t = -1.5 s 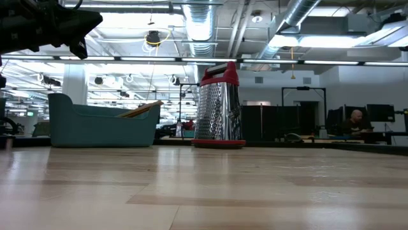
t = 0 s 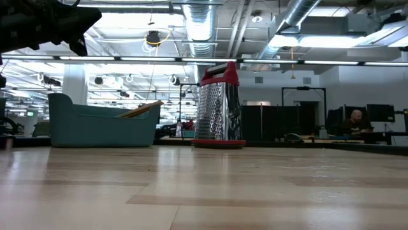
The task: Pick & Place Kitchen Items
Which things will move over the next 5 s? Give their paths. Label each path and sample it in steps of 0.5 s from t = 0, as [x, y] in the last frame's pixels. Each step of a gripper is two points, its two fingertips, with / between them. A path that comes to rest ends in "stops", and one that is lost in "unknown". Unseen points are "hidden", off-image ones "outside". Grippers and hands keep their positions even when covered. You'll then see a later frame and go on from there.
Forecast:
robot's left gripper: [100, 14]/[100, 14] [100, 14]/[100, 13] [100, 13]/[100, 13] [100, 13]/[100, 12] [100, 13]/[100, 13] [100, 13]/[100, 13] [103, 16]/[103, 15] [107, 23]/[107, 22] [105, 17]/[105, 17] [108, 23]/[108, 22] [102, 10]/[102, 9]
robot's right gripper: outside outside outside/[371, 15] [402, 17]/[363, 32] [396, 20]/[359, 34] stops

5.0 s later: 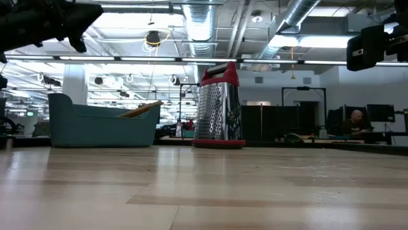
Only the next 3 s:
robot's left gripper: [102, 10]/[102, 9] outside stops

